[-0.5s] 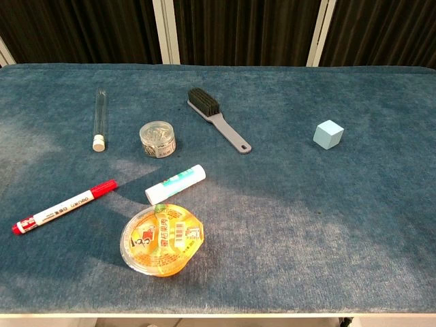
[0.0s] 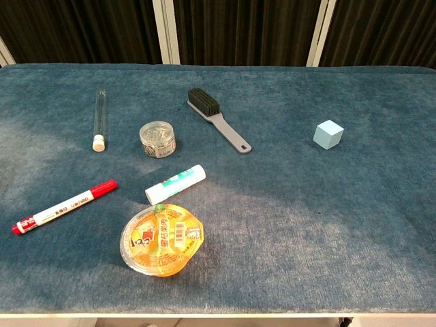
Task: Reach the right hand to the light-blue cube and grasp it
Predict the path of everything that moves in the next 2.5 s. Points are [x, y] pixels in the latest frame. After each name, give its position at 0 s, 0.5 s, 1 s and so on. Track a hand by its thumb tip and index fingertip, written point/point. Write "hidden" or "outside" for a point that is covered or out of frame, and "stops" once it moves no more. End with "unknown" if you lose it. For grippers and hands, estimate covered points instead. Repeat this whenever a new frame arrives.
right robot hand: outside outside [381, 148]/[373, 112] [367, 149]/[360, 114] [343, 145]/[339, 115] [316, 146]/[313, 121]

